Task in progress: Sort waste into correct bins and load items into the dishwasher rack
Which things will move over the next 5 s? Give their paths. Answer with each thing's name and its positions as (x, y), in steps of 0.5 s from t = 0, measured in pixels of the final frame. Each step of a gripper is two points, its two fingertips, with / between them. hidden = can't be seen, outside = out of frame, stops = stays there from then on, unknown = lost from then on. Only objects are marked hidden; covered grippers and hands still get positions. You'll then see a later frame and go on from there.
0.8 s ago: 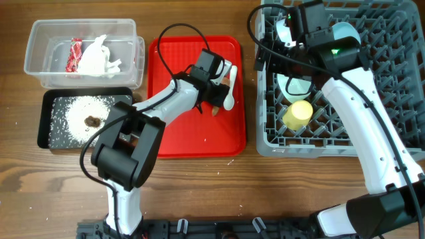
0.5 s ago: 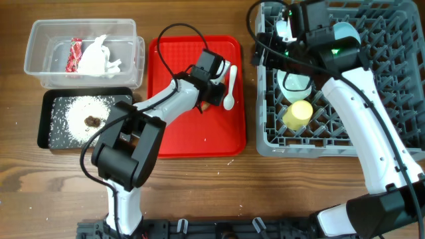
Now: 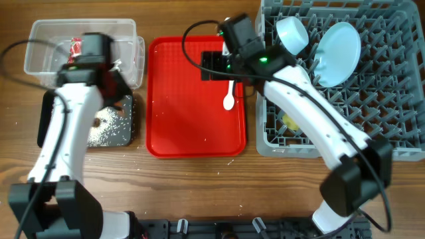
carrot: (110, 104) (94, 117) stops
white plastic spoon: (230, 89) (230, 89) (231, 87) (232, 86) (232, 84) (266, 100) (300, 117) (327, 129) stops
robot's left gripper: (114, 95)/(116, 94) (90, 114)/(93, 111) (82, 126)/(102, 102) (73, 119)/(94, 94) (57, 106)/(78, 77) stops
robot's right gripper: (202, 66)/(231, 65) (210, 81)/(231, 79) (219, 87)/(236, 86) (227, 87)/(229, 87) (229, 78)/(231, 78) (331, 83)/(332, 85) (345, 110)/(347, 116) (330, 88)/(362, 109) (346, 138)/(390, 141) (314, 114)/(349, 116) (309, 119)/(341, 122)

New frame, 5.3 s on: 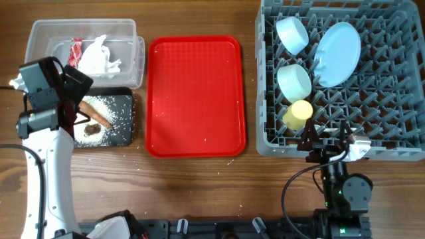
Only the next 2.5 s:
robot's left gripper: (57, 106)/(78, 77) (84, 115)/(111, 97) (106, 125)/(139, 122) (109, 128)/(140, 124) stops

